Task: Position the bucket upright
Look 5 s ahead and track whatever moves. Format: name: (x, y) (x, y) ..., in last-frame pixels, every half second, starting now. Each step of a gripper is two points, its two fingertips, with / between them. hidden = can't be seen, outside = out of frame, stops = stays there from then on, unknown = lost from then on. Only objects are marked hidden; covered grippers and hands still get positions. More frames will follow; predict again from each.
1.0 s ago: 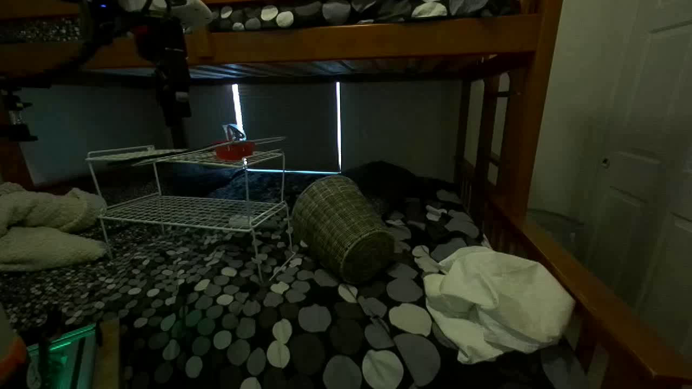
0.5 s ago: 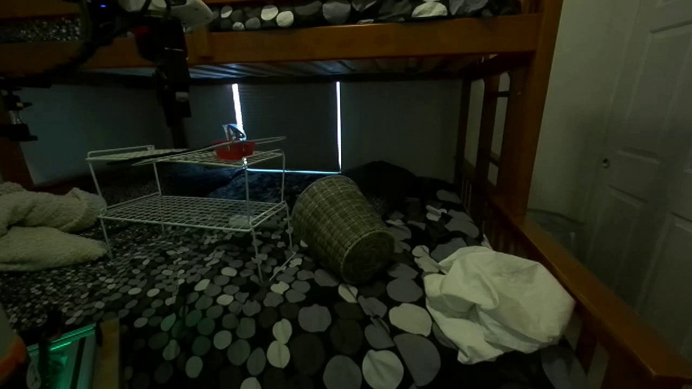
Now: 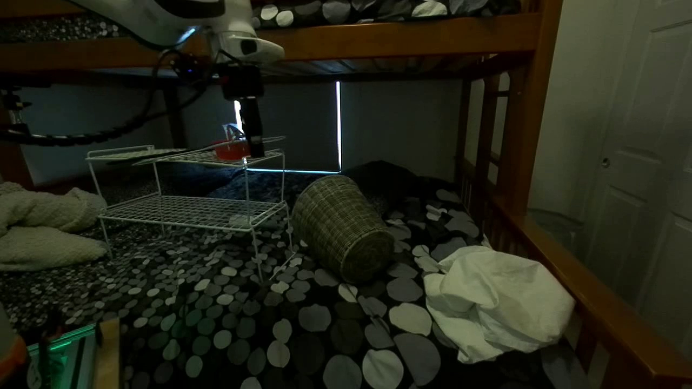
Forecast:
woven wicker basket: (342, 229) (342, 229) (342, 229) (342, 229) (342, 229) (342, 229) (342, 229) (342, 229) (342, 229) (345, 229) (357, 229)
gripper: (260, 157)/(257, 157) (292, 171)/(285, 169) (319, 171)/(312, 162) (355, 170)/(345, 156) (330, 165)/(320, 153) (335, 168)/(327, 158) (332, 173)/(325, 164) (330, 185)/(323, 177) (332, 186)/(323, 186) (343, 185)/(333, 191) (365, 191)/(359, 190)

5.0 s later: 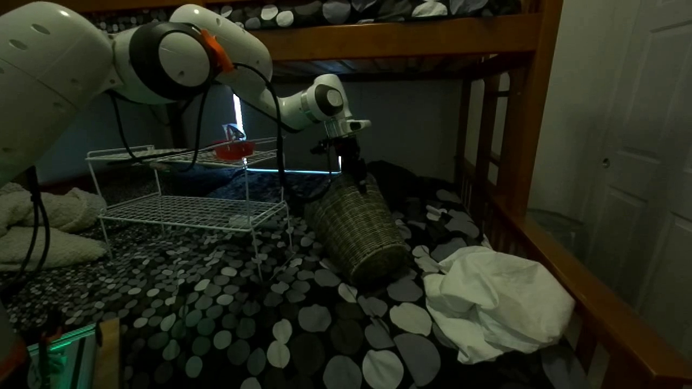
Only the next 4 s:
woven wicker basket: (357, 229) (349, 234) (341, 239) (339, 240) (331, 236) (350, 225) (360, 228) stops
gripper: (365, 191)/(359, 190) (356, 189)/(352, 190) (340, 203)/(338, 203) (344, 201)/(342, 200) (340, 196)/(339, 195) (357, 194)/(356, 192) (365, 208)/(364, 204) (369, 215)/(366, 202) (381, 171)/(371, 156)

